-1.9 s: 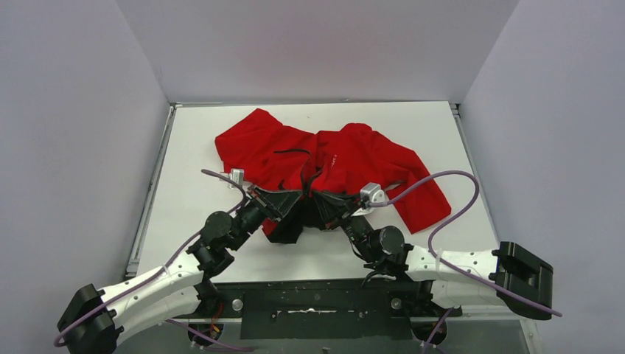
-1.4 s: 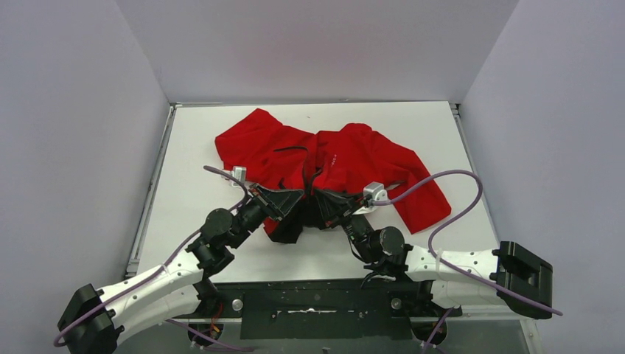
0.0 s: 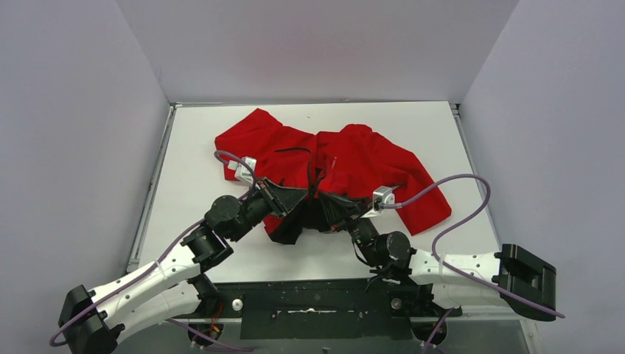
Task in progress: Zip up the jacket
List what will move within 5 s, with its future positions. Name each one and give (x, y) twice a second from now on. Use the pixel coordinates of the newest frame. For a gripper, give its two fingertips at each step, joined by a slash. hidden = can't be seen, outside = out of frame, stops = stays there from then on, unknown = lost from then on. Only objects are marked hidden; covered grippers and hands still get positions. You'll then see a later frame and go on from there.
robot's left gripper: (305, 189)/(305, 189) (304, 185)/(304, 185) (304, 184)/(304, 184) (301, 193)/(301, 193) (304, 191)/(304, 191) (306, 189)/(306, 189) (307, 195)/(307, 195) (307, 218)/(307, 218) (307, 226)/(307, 226) (305, 220)/(305, 220) (303, 223)/(303, 223)
robot's right gripper: (321, 190)/(321, 190) (318, 180)/(318, 180) (318, 177)/(318, 177) (319, 191)/(319, 191) (320, 187)/(320, 187) (322, 181)/(322, 181) (323, 189)/(323, 189) (343, 189)/(345, 189) (335, 203)/(341, 200) (312, 235)/(318, 216) (303, 254)/(305, 236)

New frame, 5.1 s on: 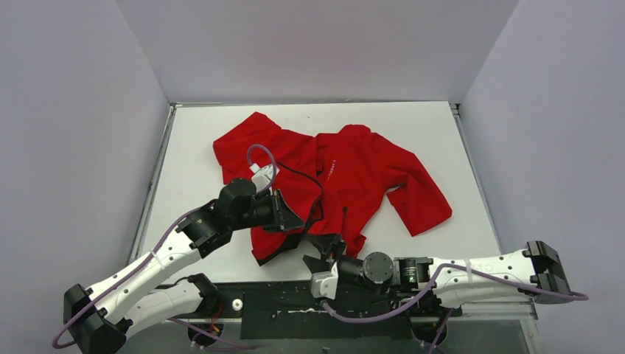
red jacket: (327, 183) (327, 183) (327, 183) (327, 183) (327, 183) (327, 183) (328, 184) (331, 185) (335, 187) (355, 184) (358, 183)
robot's left gripper: (303, 223)/(303, 223) (303, 223)/(303, 223) (303, 224)/(303, 224) (303, 224)/(303, 224) (304, 224)/(304, 224) (305, 221)/(305, 221) (304, 223)/(304, 223) (301, 228)/(301, 228) (294, 226)/(294, 226) (280, 203)/(280, 203) (233, 174)/(233, 174)
robot's right gripper: (303, 255)/(305, 238) (303, 243)/(306, 231) (299, 238)/(303, 229) (301, 230)/(302, 228) (304, 228)/(304, 228) (308, 221)/(308, 221) (312, 215)/(312, 215) (325, 199)/(325, 199) (352, 171)/(352, 171) (387, 135)/(387, 135) (406, 112)/(406, 112)

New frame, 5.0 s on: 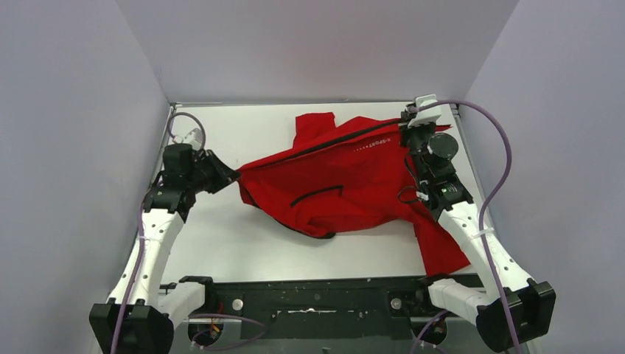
red jacket: (359, 183) (341, 186) (341, 188) (345, 188) (355, 179) (357, 144) (353, 153) (353, 156) stops
robot's left gripper: (238, 176)/(238, 176) (213, 182)/(213, 182) (212, 183)/(212, 183) (217, 183)/(217, 183) (248, 169)/(248, 169) (301, 198)/(301, 198) (321, 229)/(321, 229) (303, 210)/(320, 211) (265, 176)/(289, 175) (247, 167)/(273, 167) (237, 182)/(262, 184)
robot's right gripper: (405, 112)/(405, 112) (423, 131)/(423, 131) (433, 142)/(433, 142) (440, 145)/(440, 145) (415, 102)/(415, 102) (389, 51)/(389, 51) (379, 95)/(379, 95) (389, 107)/(406, 109) (396, 131)/(420, 136) (400, 153)/(426, 158) (412, 168)/(439, 178)

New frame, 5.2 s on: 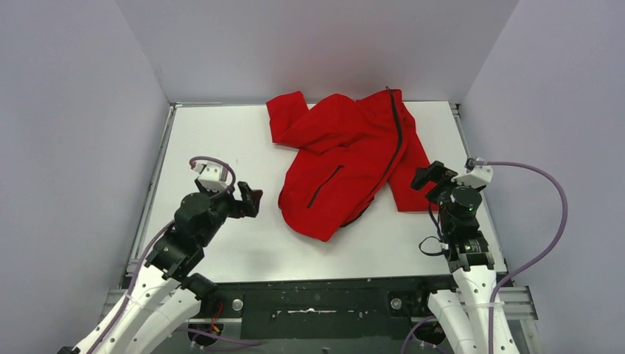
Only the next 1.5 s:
robot's left gripper: (235, 187)/(260, 191) (219, 192)/(245, 190) (211, 187)/(236, 186) (199, 189)/(224, 185)
robot's right gripper: (418, 169)/(444, 181) (419, 189)/(445, 200) (422, 183)/(449, 192) (428, 183)/(455, 193)

